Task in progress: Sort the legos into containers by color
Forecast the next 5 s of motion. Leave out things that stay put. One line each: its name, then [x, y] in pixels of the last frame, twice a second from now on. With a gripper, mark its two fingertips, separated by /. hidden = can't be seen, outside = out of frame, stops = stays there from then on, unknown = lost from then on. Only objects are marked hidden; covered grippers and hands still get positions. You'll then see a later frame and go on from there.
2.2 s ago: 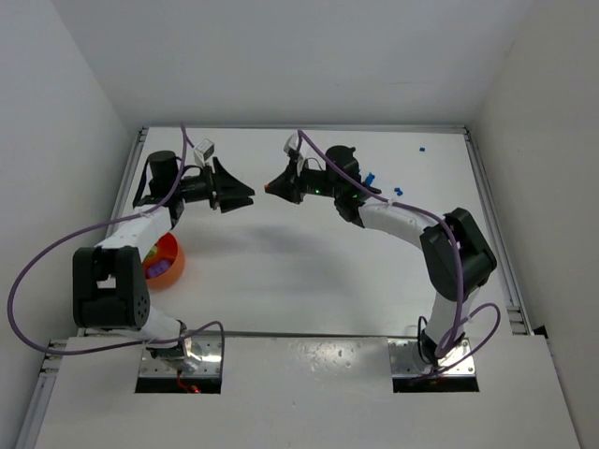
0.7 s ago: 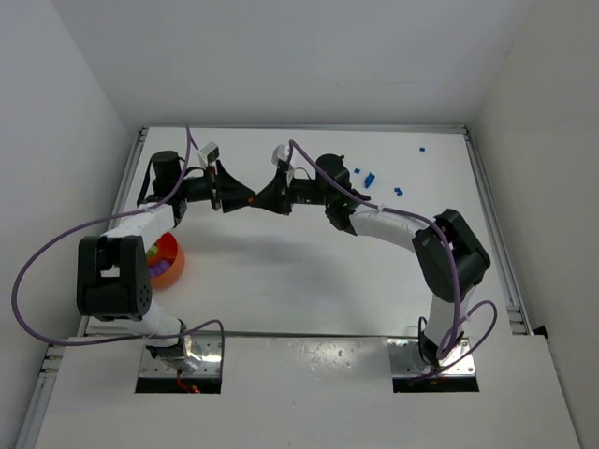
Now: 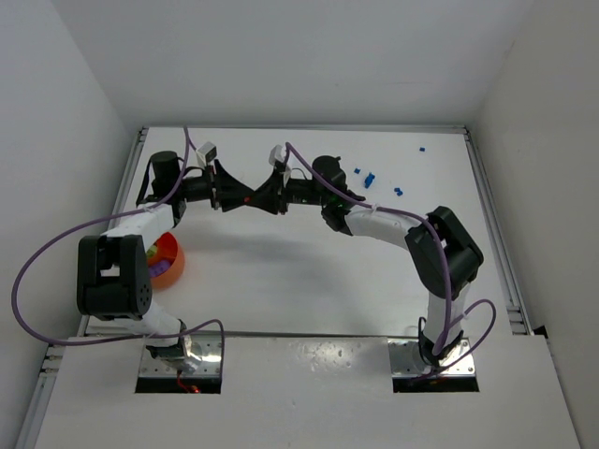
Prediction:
tiny orange lego piece: [246, 199] hidden [257, 228] [257, 219] [257, 219] [257, 219] [257, 219] [257, 219] hidden hidden hidden
robot's left gripper: [255, 199]/[255, 192] [255, 198]/[255, 191] [241, 207]/[244, 201] [254, 189]/[265, 191] [251, 212]/[263, 215] [258, 217]/[265, 219] [255, 219]/[261, 220] [260, 220]/[262, 220] [260, 185]/[261, 186] [192, 193]/[193, 194] [130, 234]/[131, 234]
robot's right gripper: [246, 202]/[247, 198] [245, 204]/[247, 197] [270, 226]/[272, 218] [320, 215]/[326, 208] [350, 216]/[360, 210] [362, 208]/[372, 203] [367, 206]/[377, 201] [383, 209]/[391, 206] [397, 233]/[406, 226] [396, 225]/[405, 217] [385, 206]/[395, 199]

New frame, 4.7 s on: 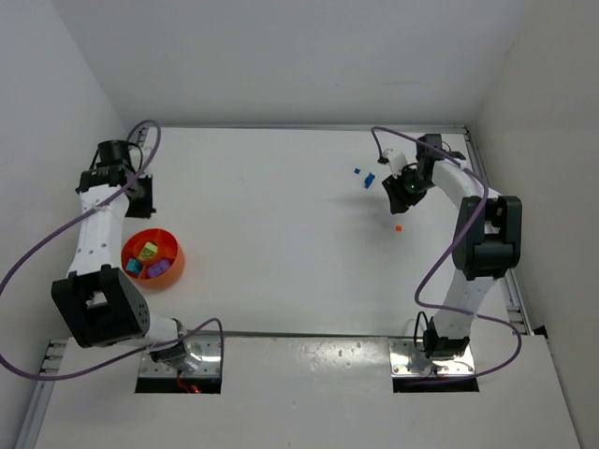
robot's left gripper: [148, 216]/[149, 216] [129, 236]/[130, 236] [136, 238]/[138, 237] [135, 238]/[143, 236] [125, 222]/[135, 219] [132, 240]/[142, 238] [133, 239]/[142, 237] [148, 184]/[164, 184] [190, 172]/[204, 175] stops
robot's right gripper: [392, 212]/[400, 204] [382, 200]/[392, 195] [376, 202]/[386, 196] [376, 204]/[386, 197] [382, 215]/[392, 209] [382, 211]/[392, 204] [383, 211]/[392, 204] [393, 217]/[400, 212] [402, 229]/[407, 222] [401, 219]/[404, 211] [404, 240]/[402, 230]

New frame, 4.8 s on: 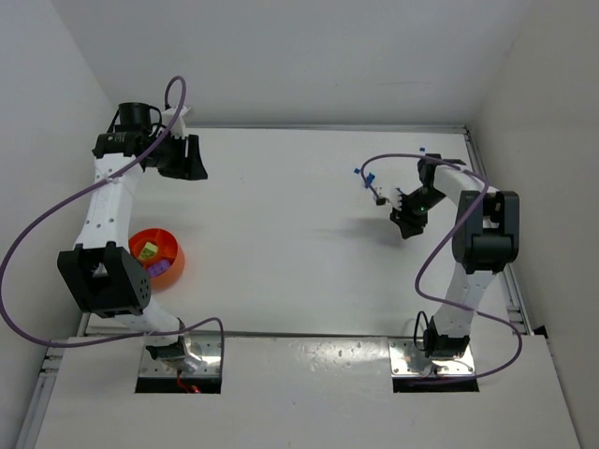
small square orange lego: hidden hidden hidden [401, 227] hidden hidden hidden [347, 209] [316, 200] [277, 190] [274, 192]
robot's left gripper: [192, 173]/[207, 175] [193, 174]/[208, 176] [194, 177]/[209, 179] [194, 177]/[209, 179] [193, 178]/[209, 180] [193, 181]/[208, 183] [194, 183]/[209, 185] [218, 205]/[230, 204] [256, 197]/[262, 194] [266, 189]/[271, 184] [268, 187]/[273, 182]
robot's right gripper: [403, 238]/[403, 228] [404, 232]/[401, 221] [405, 228]/[401, 219] [406, 231]/[401, 222] [404, 232]/[400, 225] [404, 232]/[399, 226] [401, 231]/[400, 228] [367, 218]/[366, 215] [301, 195]/[301, 192] [276, 192]/[276, 189] [274, 194]/[275, 191]

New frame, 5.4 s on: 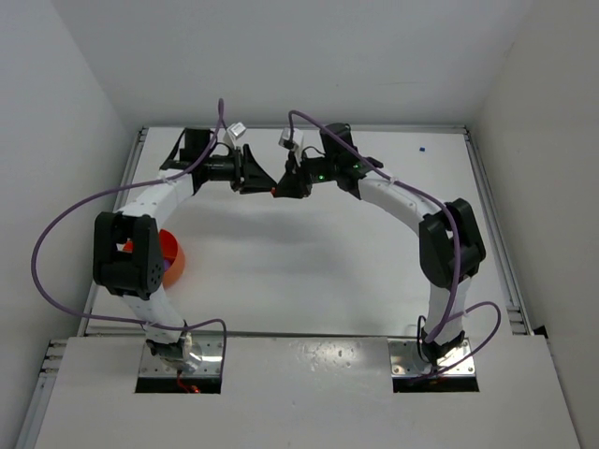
small square orange lego: [273, 191] [271, 194] hidden hidden [185, 179] [131, 225] [131, 239] hidden hidden hidden hidden
robot's left gripper: [273, 188]/[277, 184] [274, 190]/[276, 187] [274, 192]/[275, 191] [273, 192]/[273, 192] [195, 174]/[195, 174] [131, 224]/[131, 224] [135, 237]/[135, 237] [134, 234]/[142, 232] [103, 145]/[136, 141] [129, 140]/[155, 131] [132, 144]/[157, 133]
robot's right gripper: [273, 194]/[274, 191] [270, 195]/[271, 192] [272, 193]/[273, 190] [269, 192]/[275, 182] [286, 178]/[298, 161] [305, 194]/[315, 180] [304, 190]/[314, 175] [305, 188]/[315, 174] [344, 168]/[358, 159] [360, 170]/[384, 164] [362, 181]/[377, 179]

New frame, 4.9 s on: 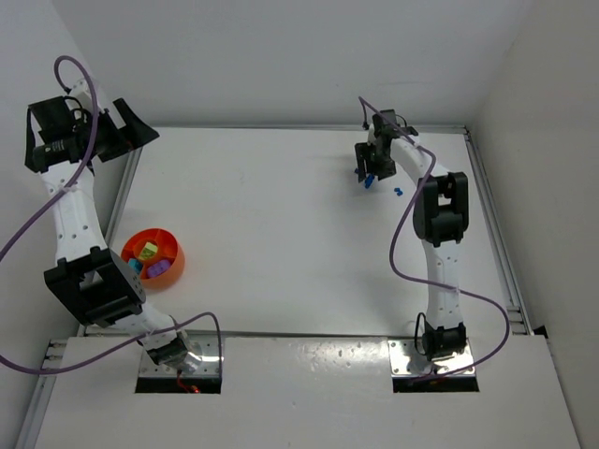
large blue lego: [369, 180] [358, 188] [316, 189] [265, 197] [220, 211] [192, 221] [203, 221] [214, 222] [215, 221] [212, 221] [172, 230]
robot's left gripper: [132, 144]/[157, 133] [133, 152]/[159, 141] [154, 173]/[177, 166] [132, 174]/[154, 164] [129, 176]/[147, 163] [153, 203]/[166, 201] [198, 205]/[214, 212] [203, 204]/[218, 210] [212, 212]/[221, 215] [210, 215]/[214, 216] [166, 225]/[171, 225]
robot's right gripper: [361, 180]/[378, 179] [368, 181]/[369, 181] [325, 186]/[326, 185] [221, 207]/[222, 207] [197, 216]/[197, 216] [211, 213]/[212, 213] [222, 218]/[222, 218] [223, 220]/[223, 219] [221, 218]/[222, 217] [221, 217]/[229, 209] [270, 197]/[285, 186]

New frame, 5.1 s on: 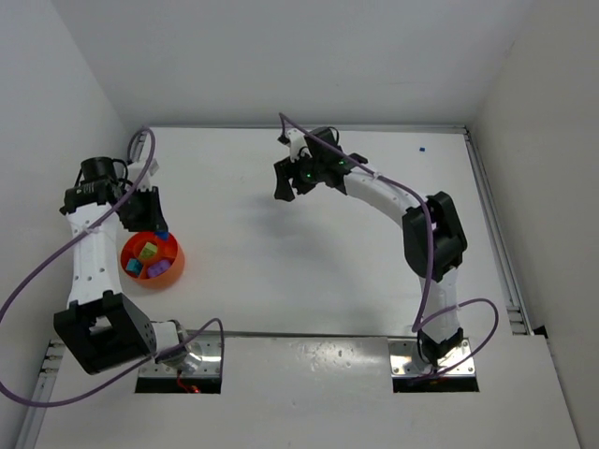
large blue lego: [161, 232] [159, 233] [157, 235] [162, 240] [170, 249] stops
robot's left gripper: [161, 228]/[167, 228] [161, 230]/[166, 229] [155, 230]/[160, 228] [153, 234]/[165, 230] [144, 206]/[168, 201] [152, 175]/[179, 176] [155, 177]/[182, 176] stops
robot's right gripper: [275, 196]/[291, 186] [282, 193]/[297, 183] [287, 190]/[303, 181] [287, 190]/[303, 181] [311, 184]/[328, 177] [405, 146]/[424, 144] [410, 149]/[427, 151] [414, 150]/[427, 152] [415, 147]/[426, 149] [421, 147]/[427, 149] [421, 148]/[424, 149]

